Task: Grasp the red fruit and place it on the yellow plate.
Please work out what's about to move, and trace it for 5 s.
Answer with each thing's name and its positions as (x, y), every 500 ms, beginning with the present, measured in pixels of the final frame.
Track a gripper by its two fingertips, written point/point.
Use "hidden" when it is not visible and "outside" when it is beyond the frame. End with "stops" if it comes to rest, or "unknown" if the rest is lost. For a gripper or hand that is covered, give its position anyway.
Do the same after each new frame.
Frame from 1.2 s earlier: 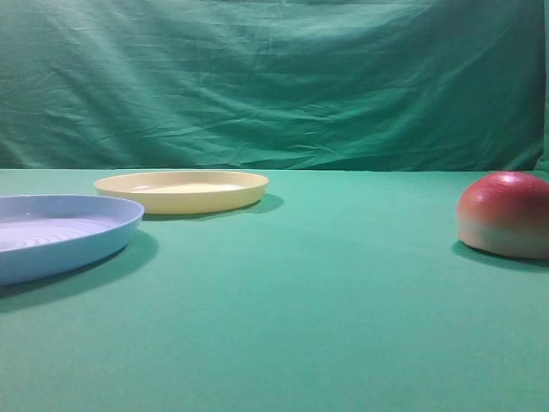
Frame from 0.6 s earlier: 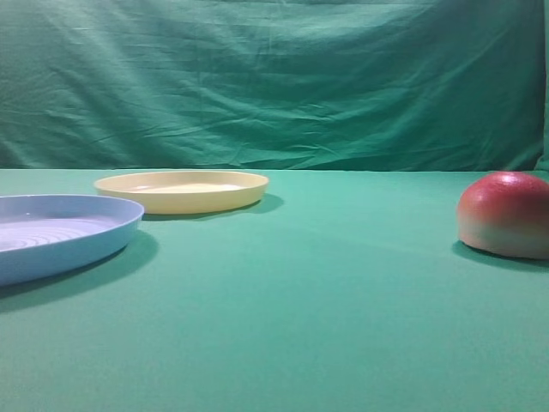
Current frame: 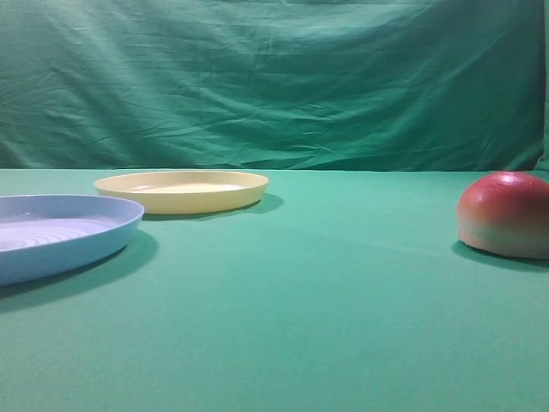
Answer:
red fruit: (508, 215) (508, 215) (508, 215) (508, 215) (508, 215) (508, 215) (508, 215) (503, 207) (478, 166) (275, 59) (238, 95)
black robot gripper: outside outside outside outside outside outside (475, 171)/(536, 164) (469, 226)/(528, 214) (456, 192)/(502, 184) (255, 76)/(286, 71) (228, 69)/(254, 65)

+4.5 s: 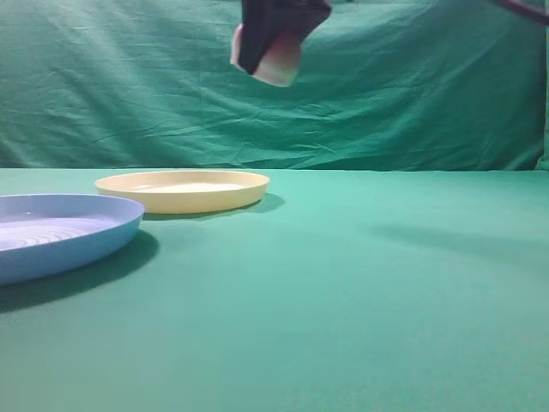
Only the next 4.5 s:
red fruit: (267, 54) (237, 97) (207, 139) (183, 173) stops
black robot gripper: (246, 71)/(277, 66) (227, 69)/(253, 65) (208, 67)/(228, 65) (193, 65)/(208, 64) outside outside outside outside outside outside

